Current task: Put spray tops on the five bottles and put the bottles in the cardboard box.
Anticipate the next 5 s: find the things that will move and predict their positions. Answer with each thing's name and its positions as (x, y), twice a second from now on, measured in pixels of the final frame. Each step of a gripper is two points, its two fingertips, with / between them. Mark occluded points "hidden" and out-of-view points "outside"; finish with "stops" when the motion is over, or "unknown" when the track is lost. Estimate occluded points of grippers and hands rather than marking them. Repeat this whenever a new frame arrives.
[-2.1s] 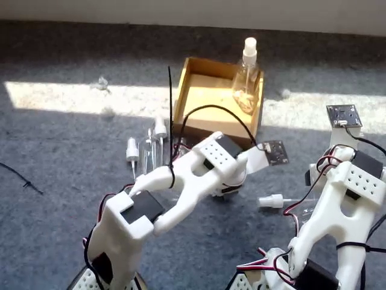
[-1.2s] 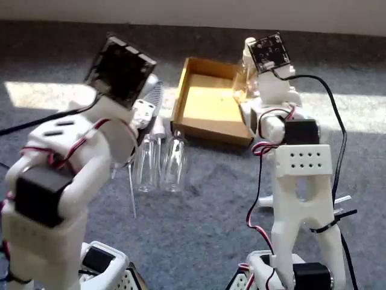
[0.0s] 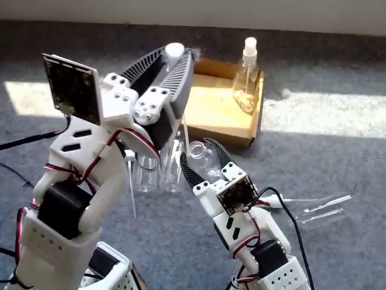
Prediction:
white spray top: (180, 97) (192, 100) (191, 97) (185, 91) (184, 93) (188, 98) (203, 112) (212, 137) (214, 152) stops
clear plastic bottle: (207, 166) (207, 166) (207, 166) (207, 166) (207, 166) (207, 166) (211, 164) (218, 162) (219, 162) stops
left gripper: (166, 47)/(190, 50) (181, 52)/(204, 57) (180, 49)/(202, 53) (170, 42)/(193, 46) (170, 45)/(193, 48) (176, 53)/(197, 56) (197, 70)/(217, 74) (210, 99)/(229, 105) (211, 120)/(229, 126) (201, 130)/(224, 141) (186, 125)/(212, 138)
right gripper: (183, 153)/(204, 138) (183, 153)/(204, 139) (183, 153)/(204, 139) (183, 153)/(204, 139) (183, 153)/(204, 139) (183, 153)/(204, 139) (186, 151)/(208, 138) (197, 149)/(219, 135) stops

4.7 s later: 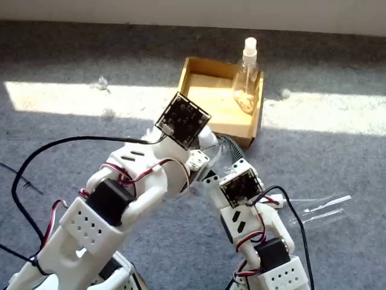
white spray top: (217, 152) (215, 150) (213, 149) (213, 149) (215, 152) (226, 129) (237, 106) (249, 83) (249, 81) stops
clear plastic bottle: (221, 162) (222, 162) (222, 162) (222, 161) (223, 161) (231, 141) (240, 120) (248, 100) (248, 98) stops
left gripper: (194, 130)/(221, 146) (181, 122)/(207, 134) (167, 113)/(192, 121) (153, 107)/(177, 113) (139, 101)/(162, 106) (133, 120)/(152, 123) (127, 138)/(143, 141) (121, 156)/(133, 158) stops
right gripper: (197, 148)/(219, 135) (197, 148)/(219, 135) (197, 148)/(219, 135) (198, 147)/(220, 135) (200, 146)/(222, 134) (211, 124)/(234, 115) (222, 101)/(247, 95) (233, 79)/(259, 76) (233, 76)/(259, 74) stops

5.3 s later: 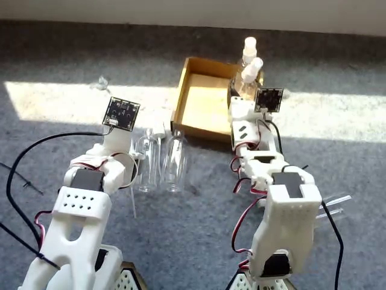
white spray top: (245, 85) (250, 81) (252, 80) (255, 85) (255, 86) (255, 86) (256, 86) hidden hidden hidden (250, 88)
clear plastic bottle: (245, 101) (249, 98) (251, 98) (252, 104) (252, 105) (252, 105) (252, 105) (250, 105) stops
right gripper: (230, 80)/(257, 77) (235, 76)/(261, 74) (236, 76)/(263, 74) (241, 71)/(274, 74) (242, 70)/(276, 72) (242, 72)/(280, 76) (243, 72)/(286, 77) (245, 57)/(292, 62) (250, 37)/(299, 41) (272, 97)/(306, 88) (302, 196)/(313, 169)

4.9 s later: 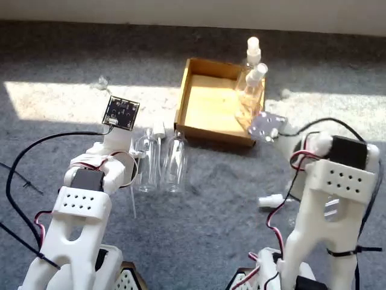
white spray top with curved tube: (296, 201) (296, 201) (296, 201) (297, 195) (297, 176) (297, 176) (297, 176) (299, 179) stops
clear plastic bottle: (318, 213) (318, 213) hidden hidden hidden hidden (242, 188) (232, 179) stops
left gripper: (121, 157)/(133, 159) (126, 160)/(138, 164) (150, 175)/(159, 183) (153, 179)/(161, 187) (144, 175)/(153, 183) (149, 177)/(158, 185) (117, 167)/(128, 171) stops
right gripper: (297, 187)/(309, 162) (319, 224)/(323, 189) (317, 227)/(317, 194) (315, 218)/(324, 195) (312, 200)/(329, 183) (311, 192)/(329, 175) (235, 197)/(247, 175) (228, 191)/(241, 166) (265, 181)/(281, 155) (286, 190)/(300, 166) (296, 184)/(300, 175)

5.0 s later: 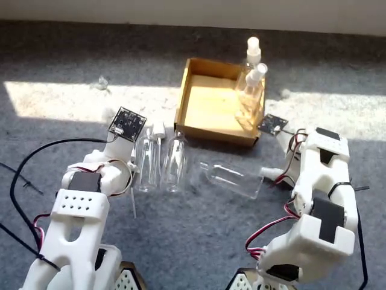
white spray top with curved tube: (299, 179) (305, 156) (286, 191) (282, 198) hidden (288, 195) (255, 199) (213, 205) (213, 215) stops
right gripper: (296, 184)/(300, 175) (319, 162)/(324, 154) (241, 181)/(260, 169) (273, 175)/(294, 170) (276, 175)/(295, 173) (282, 172)/(295, 171) (244, 175)/(255, 172) (194, 180)/(204, 173) (194, 194)/(205, 187) (198, 196)/(212, 184) (225, 193)/(239, 172)

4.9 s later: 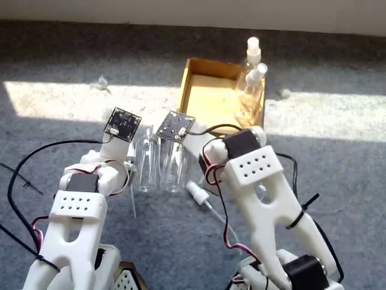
white spray top with curved tube: (215, 214) (215, 214) (215, 214) (215, 214) (215, 214) (215, 214) (215, 214) (215, 214) (215, 214) (207, 219) (197, 222)
clear plastic bottle: (232, 179) (233, 179) (235, 180) (236, 182) (236, 183) (249, 200) (257, 204) stops
left gripper: (116, 169)/(127, 172) (116, 169)/(127, 172) (116, 169)/(127, 172) (116, 169)/(127, 172) (116, 169)/(127, 172) (116, 167)/(128, 172) (159, 181)/(174, 193) (174, 176)/(189, 188) (179, 185)/(199, 189) (182, 187)/(200, 188) (184, 187)/(197, 187)
right gripper: (224, 193)/(239, 174) (226, 190)/(239, 167) (226, 190)/(239, 167) (227, 191)/(241, 170) (226, 191)/(243, 172) (236, 200)/(259, 188) (243, 199)/(268, 193) (245, 198)/(271, 192) stops

